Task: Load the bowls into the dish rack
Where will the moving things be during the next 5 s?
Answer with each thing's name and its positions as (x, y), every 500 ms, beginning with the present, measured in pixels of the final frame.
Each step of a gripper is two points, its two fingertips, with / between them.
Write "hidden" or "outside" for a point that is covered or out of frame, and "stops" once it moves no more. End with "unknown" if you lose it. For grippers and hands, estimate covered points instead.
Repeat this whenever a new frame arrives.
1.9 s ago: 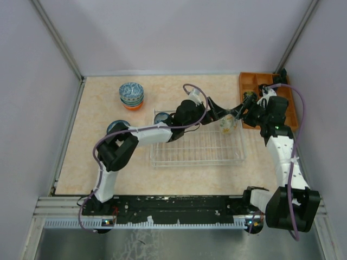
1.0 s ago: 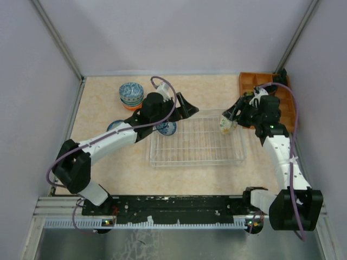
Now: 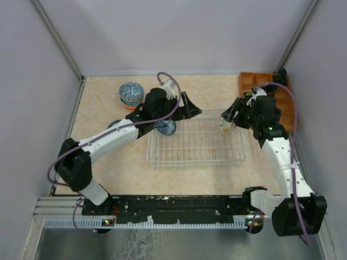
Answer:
white bowl with orange flower pattern: (228, 123) (229, 122) (229, 122) (229, 119) (209, 111) (202, 100) (204, 99) (206, 98) (213, 99) (216, 93) (219, 93)
robot's left gripper: (188, 114)/(201, 112) (223, 121)/(233, 120) (230, 117)/(238, 117) (231, 118)/(231, 118) (209, 111)/(209, 111) (194, 100)/(194, 100) (193, 102)/(193, 102) (196, 98)/(196, 98) (198, 99)/(197, 99) (189, 107)/(181, 104) (192, 105)/(188, 103)
robot's right gripper: (222, 115)/(233, 118) (241, 102)/(253, 107) (239, 106)/(251, 110) (236, 106)/(247, 110) (237, 105)/(244, 110) (226, 103)/(228, 108) (226, 103)/(219, 104) (225, 107)/(214, 106) (225, 105)/(223, 104) (220, 97)/(220, 97) (220, 100)/(220, 100)

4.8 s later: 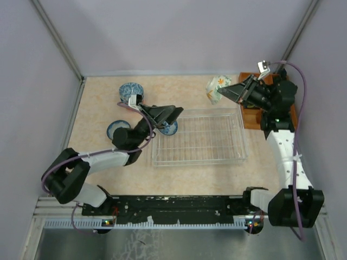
white bowl with orange flower pattern: (218, 89) (220, 102) (222, 114) (222, 121) (217, 120) (216, 121) (215, 121) (215, 121) (221, 122) (217, 121) (216, 121)
robot's left gripper: (182, 108)/(175, 106) (203, 101)/(207, 99) (205, 117)/(207, 116) (206, 121)/(208, 120) (207, 121)/(209, 121) (208, 121)/(210, 121) (205, 120)/(206, 120) (207, 121)/(209, 120) stops
robot's right gripper: (219, 89)/(219, 89) (221, 115)/(222, 115) (221, 116)/(221, 116) (220, 120)/(221, 120) (216, 120)/(216, 120) (214, 121)/(214, 121) stops

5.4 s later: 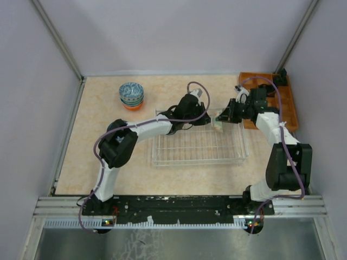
white bowl with orange flower pattern: (217, 121) (221, 121) (225, 122) (227, 123) (227, 121) (228, 120) (229, 120) stops
robot's left gripper: (211, 121)/(212, 121) (214, 124)/(215, 124) (218, 123)/(219, 123) (218, 123)/(219, 123) (219, 121)/(220, 121) (219, 121)/(220, 121) (221, 119)/(222, 119) (224, 117)/(225, 117) (219, 119)/(223, 118) (218, 114)/(223, 114) (210, 109)/(218, 109)
robot's right gripper: (216, 120)/(217, 120) (215, 123)/(219, 124) (216, 124)/(223, 126) (216, 124)/(226, 127) (219, 121)/(231, 125) (224, 120)/(237, 123) (233, 118)/(246, 121) (235, 118)/(248, 122) (235, 117)/(249, 121) stops

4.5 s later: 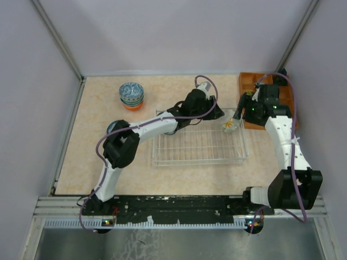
blue and white patterned bowl: (167, 123) (167, 123) (167, 123) (167, 123) (167, 123) (167, 123) (168, 123) (179, 123) (194, 122) (202, 121) (203, 121)
robot's left gripper: (218, 114)/(223, 114) (209, 108)/(216, 108) (152, 110)/(164, 108) (132, 128)/(148, 125) (128, 128)/(144, 124) (130, 129)/(146, 125) (133, 128)/(148, 124) (137, 126)/(151, 123) (154, 122)/(167, 121) (169, 121)/(181, 120) (180, 123)/(186, 122)
robot's right gripper: (234, 117)/(249, 121) (234, 114)/(248, 118) (191, 119)/(201, 118) (164, 127)/(172, 125) (157, 129)/(162, 128) (157, 130)/(161, 129) (157, 127)/(158, 127) (171, 122)/(172, 122) (193, 121)/(193, 121) (201, 120)/(201, 120) (202, 120)/(202, 120)

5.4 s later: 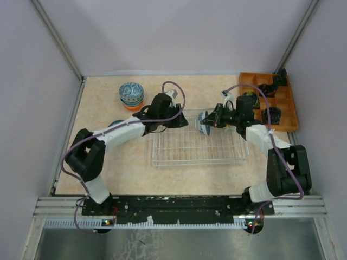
blue and white patterned bowl: (203, 123) (204, 122) (205, 122) (204, 122) (203, 122) (206, 121) (210, 122) stops
robot's left gripper: (182, 124)/(188, 123) (187, 125)/(192, 125) (191, 123)/(196, 122) (189, 124)/(194, 124) (190, 126)/(195, 126) (193, 122)/(198, 121) (198, 120)/(202, 120) stops
robot's right gripper: (201, 122)/(201, 122) (201, 121)/(201, 121) (202, 120)/(202, 120) (201, 119)/(201, 119) (202, 119)/(202, 119) (205, 119)/(205, 119) (209, 119)/(209, 119) (209, 119)/(210, 119) (209, 119)/(209, 120) (208, 120)/(209, 121) (209, 122)/(212, 124)

